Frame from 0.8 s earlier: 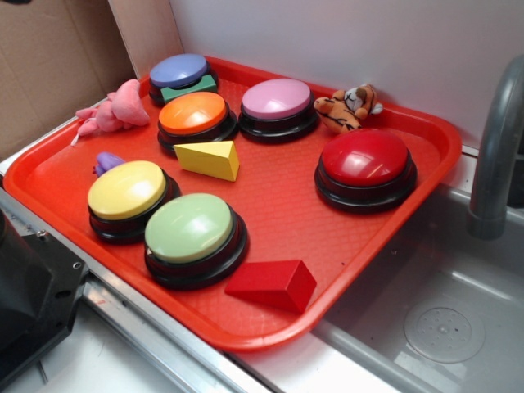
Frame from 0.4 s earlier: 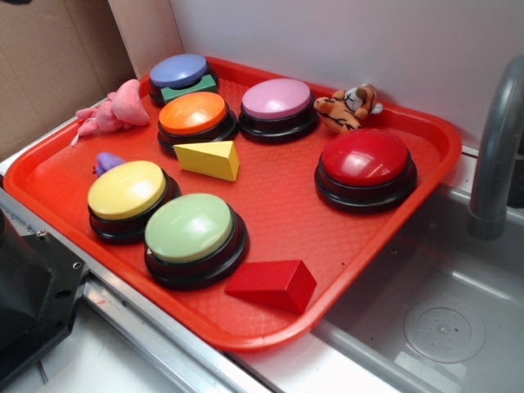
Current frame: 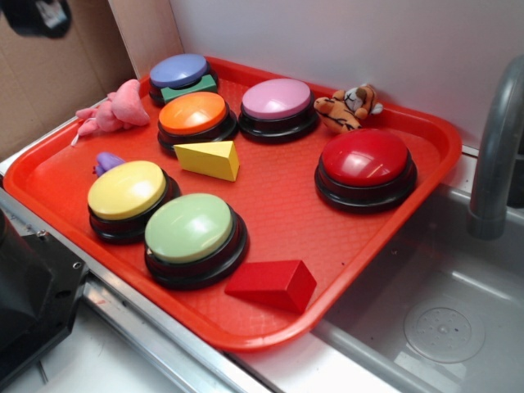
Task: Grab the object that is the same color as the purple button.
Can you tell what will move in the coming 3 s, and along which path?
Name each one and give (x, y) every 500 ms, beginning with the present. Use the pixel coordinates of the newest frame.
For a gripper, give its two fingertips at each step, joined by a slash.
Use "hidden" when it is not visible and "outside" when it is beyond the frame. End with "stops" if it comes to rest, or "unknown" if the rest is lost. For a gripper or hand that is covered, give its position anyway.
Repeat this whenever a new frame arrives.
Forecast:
small purple toy: (109, 165) (109, 165) (109, 165) (109, 165) (109, 165) (105, 145) (101, 124)
robot's right gripper: outside/(55, 35) (13, 87)/(84, 82) (34, 130)/(101, 118) (58, 159)/(120, 145) (71, 175)/(129, 159) (89, 184)/(129, 170) (92, 166)/(126, 156)

